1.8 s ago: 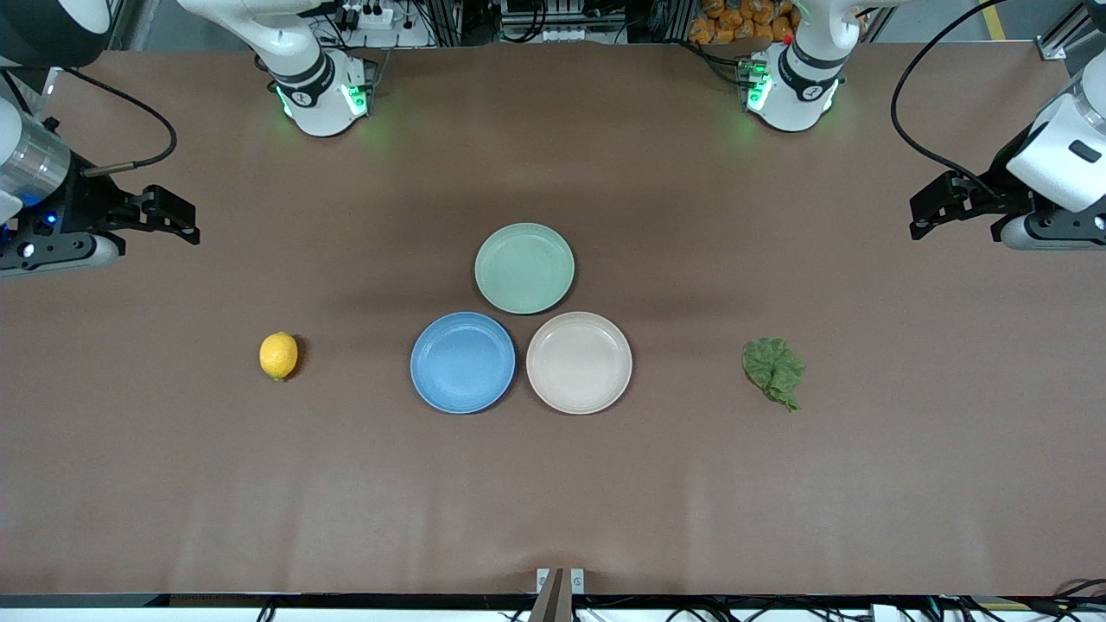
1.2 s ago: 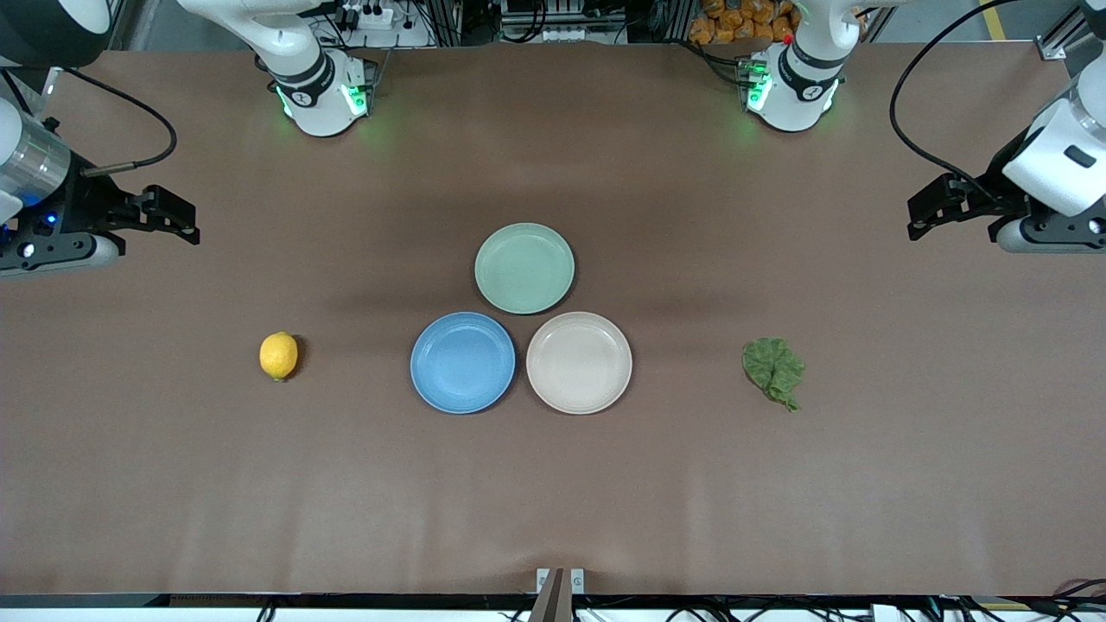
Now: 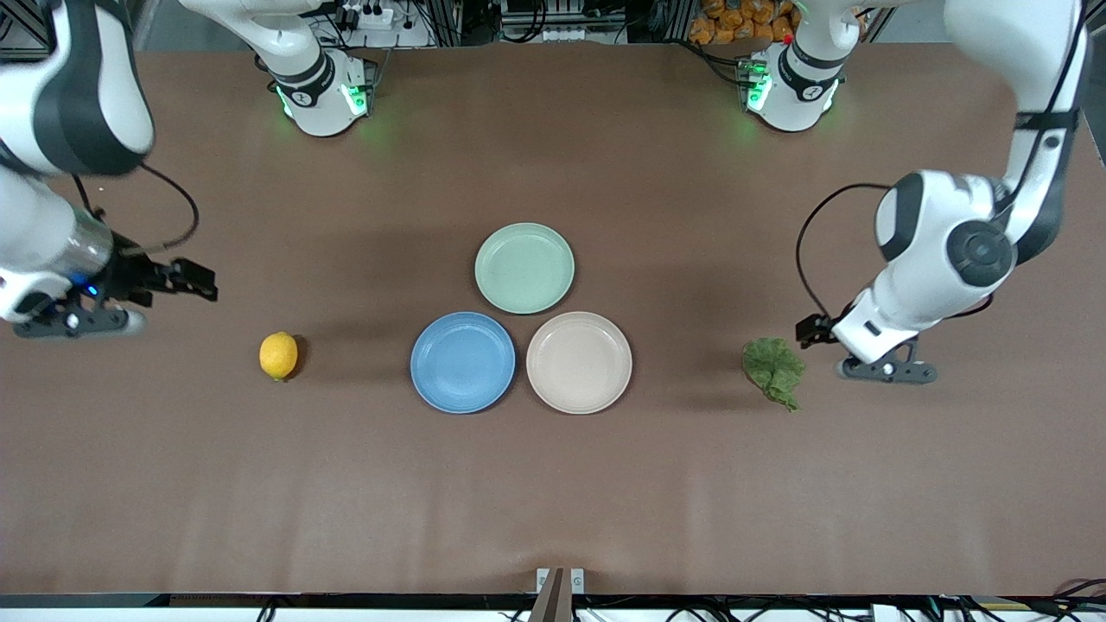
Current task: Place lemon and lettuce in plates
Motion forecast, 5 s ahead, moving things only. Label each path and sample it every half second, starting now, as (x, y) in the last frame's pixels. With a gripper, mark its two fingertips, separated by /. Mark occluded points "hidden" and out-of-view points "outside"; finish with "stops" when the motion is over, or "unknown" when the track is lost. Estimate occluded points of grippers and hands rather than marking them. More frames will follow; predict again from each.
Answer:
yellow lemon: (278, 356) (278, 356) (278, 356) (278, 356) (287, 354) (297, 353) (393, 357) (433, 367) (444, 370) (447, 378) (448, 378)
green lettuce leaf: (774, 371) (774, 371) (774, 372) (776, 373) (735, 358) (690, 342) (627, 337) (599, 341) stops
robot's left gripper: (805, 344)/(858, 348) (770, 373)/(816, 378) (764, 377)/(794, 381) (774, 384)/(775, 384) (768, 373)/(769, 373) (710, 354)/(711, 354) (628, 341)/(630, 341) (598, 339)/(604, 337) (604, 356)/(648, 344) (728, 305)/(793, 299) (826, 252)/(900, 248)
robot's right gripper: (152, 299)/(213, 294) (200, 351)/(251, 349) (236, 364)/(282, 362) (251, 362)/(295, 360) (261, 361)/(297, 359) (268, 358)/(298, 355) (391, 360)/(422, 362) (420, 370)/(449, 376) (430, 372)/(458, 377) (425, 372)/(462, 380) (353, 367)/(402, 376)

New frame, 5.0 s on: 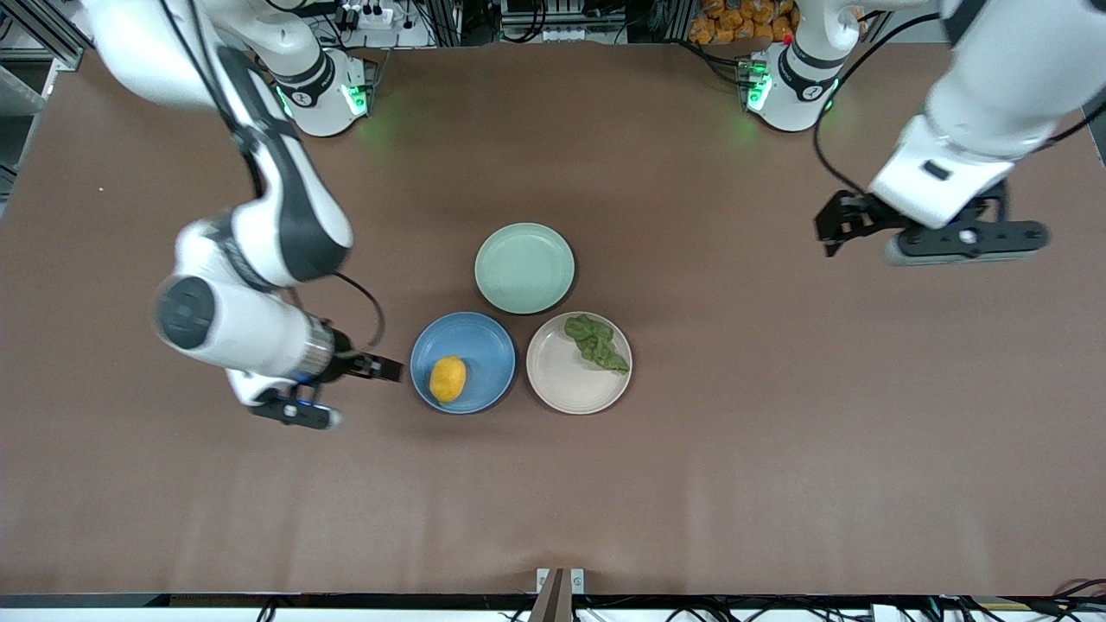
robot's left gripper: (830, 251)/(905, 248) (884, 234)/(961, 233) (894, 210)/(971, 207) (922, 211)/(999, 205) (933, 212)/(1011, 206) (931, 215)/(1009, 209) (919, 221)/(994, 216) stops
robot's right gripper: (348, 365)/(397, 374) (223, 303)/(280, 308) (134, 239)/(201, 235) stops

